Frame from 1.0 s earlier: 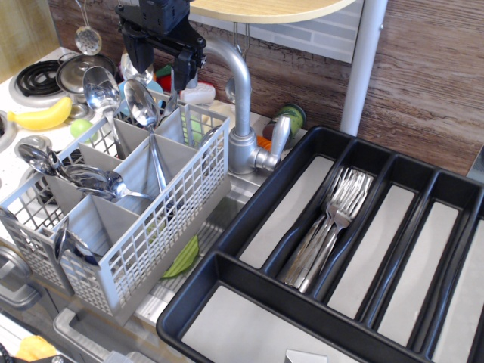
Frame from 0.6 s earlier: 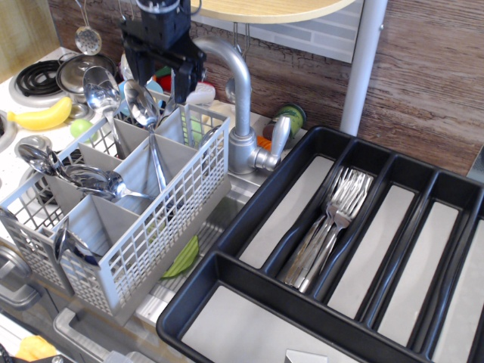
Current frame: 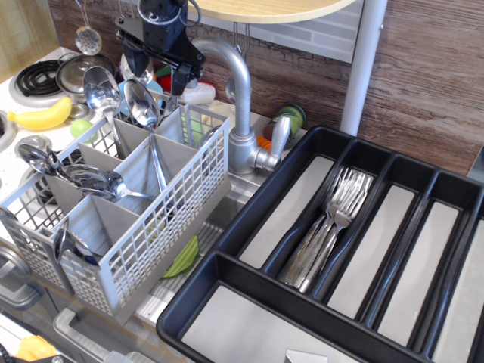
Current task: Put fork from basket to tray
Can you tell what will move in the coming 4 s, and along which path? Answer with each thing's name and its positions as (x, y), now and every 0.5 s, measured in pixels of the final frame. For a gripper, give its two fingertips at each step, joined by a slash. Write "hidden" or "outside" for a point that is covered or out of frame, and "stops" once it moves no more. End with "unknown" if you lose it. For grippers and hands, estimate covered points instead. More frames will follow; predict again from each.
silver fork: (157, 124) (157, 124) (154, 126) (154, 118) (141, 60) (127, 10) (157, 21) (255, 89) (310, 123)
black robot gripper: (138, 76)/(176, 95) (152, 84)/(187, 97) (160, 95)/(172, 101) (163, 85)/(175, 90) (154, 26)/(164, 30) outside outside (312, 65)/(321, 70) (338, 82)/(348, 86)

